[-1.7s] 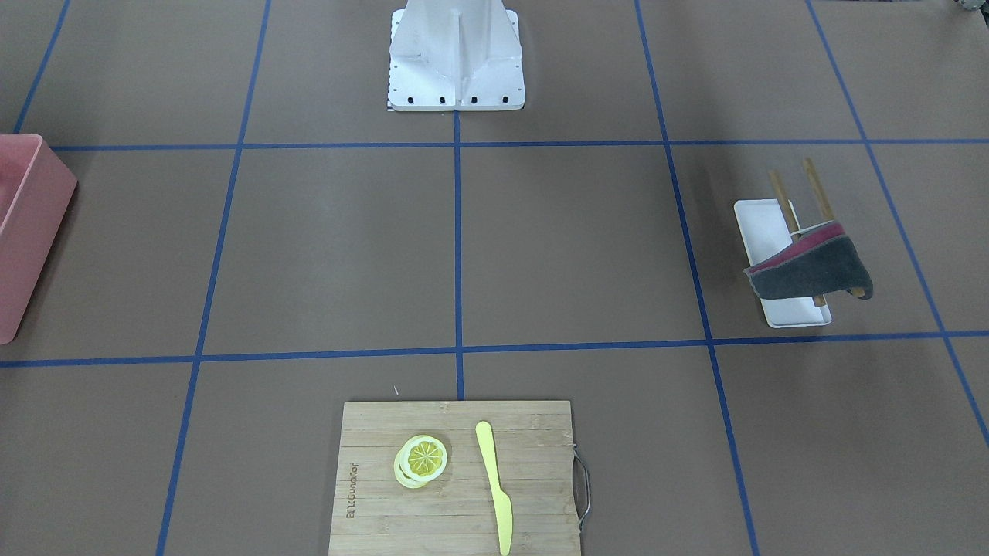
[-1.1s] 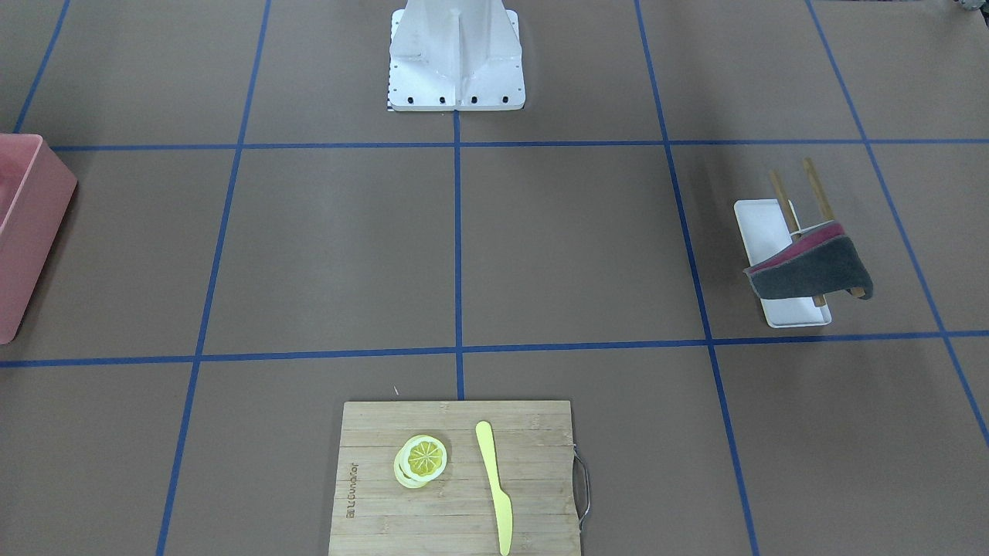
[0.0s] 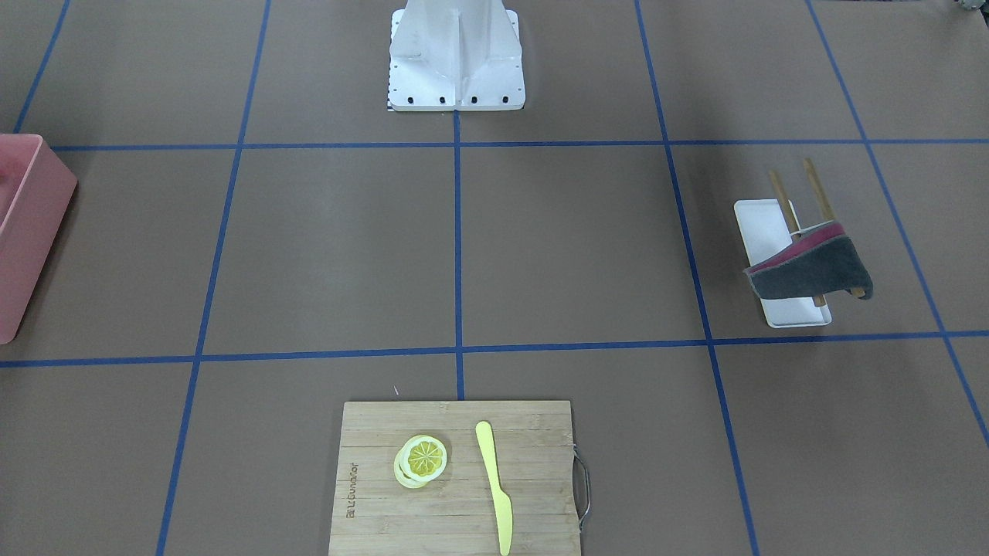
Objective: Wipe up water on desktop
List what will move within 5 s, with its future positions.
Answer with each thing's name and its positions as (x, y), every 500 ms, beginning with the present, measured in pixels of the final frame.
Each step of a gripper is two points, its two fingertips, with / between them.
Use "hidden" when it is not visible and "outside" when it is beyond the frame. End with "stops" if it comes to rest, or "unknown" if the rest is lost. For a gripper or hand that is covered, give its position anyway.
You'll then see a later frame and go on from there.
robot's left gripper: outside outside outside outside outside (938, 238)/(895, 247) (889, 246)/(846, 254) (867, 253)/(829, 259) (851, 259)/(837, 261) (847, 261)/(844, 261) (857, 255)/(856, 255)

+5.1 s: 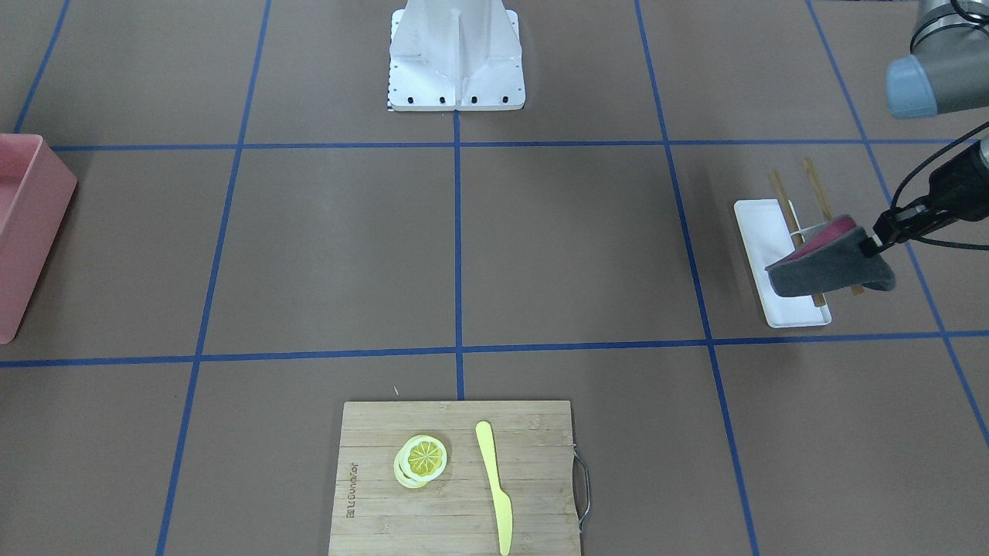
grey and pink cloth: (830, 261) (792, 257) (752, 253) (665, 255) (578, 256) (491, 235) (445, 230) (414, 231) (392, 230) (397, 225) (396, 220)
robot's left gripper: (864, 252)/(863, 252) (870, 242)/(868, 242) (785, 236)/(784, 237) (665, 230)/(663, 231) (601, 243)/(600, 244) (503, 220)/(502, 222) (431, 219)/(430, 220) (404, 219)/(403, 221) (406, 215)/(405, 217) (411, 204)/(410, 205) (410, 195)/(409, 197)
robot's right gripper: outside outside outside (104, 221)/(43, 272) (292, 196)/(244, 252) (388, 173)/(347, 227) (398, 162)/(360, 217) (399, 165)/(363, 215) (395, 176)/(374, 205) stops

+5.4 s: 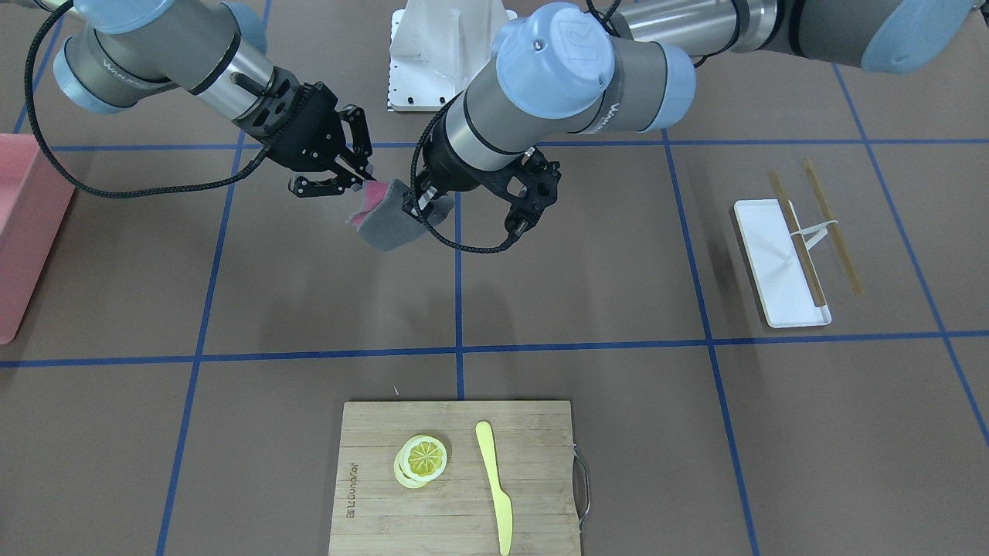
grey and pink cloth: (396, 216) (389, 220) (383, 223) (318, 243) (244, 267) (170, 290) (189, 274) (239, 245) (283, 219) (311, 207) (296, 222)
robot's left gripper: (411, 195)/(410, 197) (417, 189)/(407, 202) (457, 175)/(421, 217) (571, 203)/(533, 240) (684, 221)/(646, 247) (755, 241)/(716, 262) (824, 252)/(772, 258) (849, 259)/(791, 258) (860, 263)/(803, 265) (866, 272)/(808, 276) (871, 269)/(813, 274)
robot's right gripper: (384, 187)/(377, 196) (382, 190)/(381, 191) (375, 193)/(374, 194) (282, 222)/(281, 223) (179, 253)/(179, 253) (115, 262)/(114, 263) (170, 252)/(169, 252) (253, 223)/(253, 223) (323, 161)/(323, 161) (343, 156)/(342, 156) (282, 227)/(281, 228)

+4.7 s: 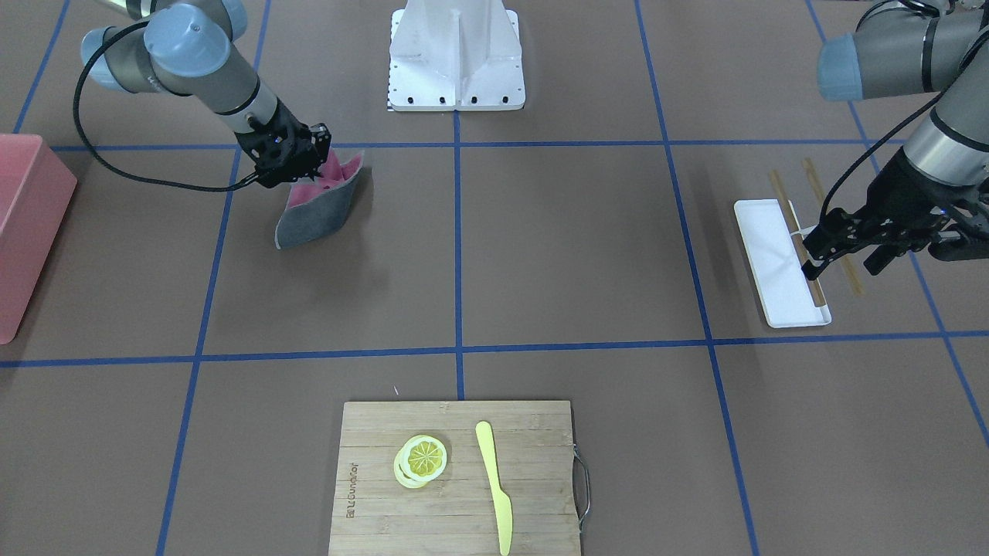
grey and pink cloth: (321, 202) (279, 235) (237, 267) (226, 265) (246, 229) (265, 194) (271, 225) (272, 279) (226, 337) (193, 372) hidden
robot's left gripper: (866, 272)/(807, 276) (888, 265)/(830, 271) outside/(925, 237) outside outside stops
robot's right gripper: (322, 184)/(321, 184) (251, 251)/(250, 252) (198, 283)/(197, 283) (213, 254)/(212, 255) (258, 173)/(258, 173) (290, 142)/(289, 142) (288, 204)/(288, 204) (262, 282)/(261, 282) (218, 327)/(217, 328) (105, 342)/(104, 343) outside

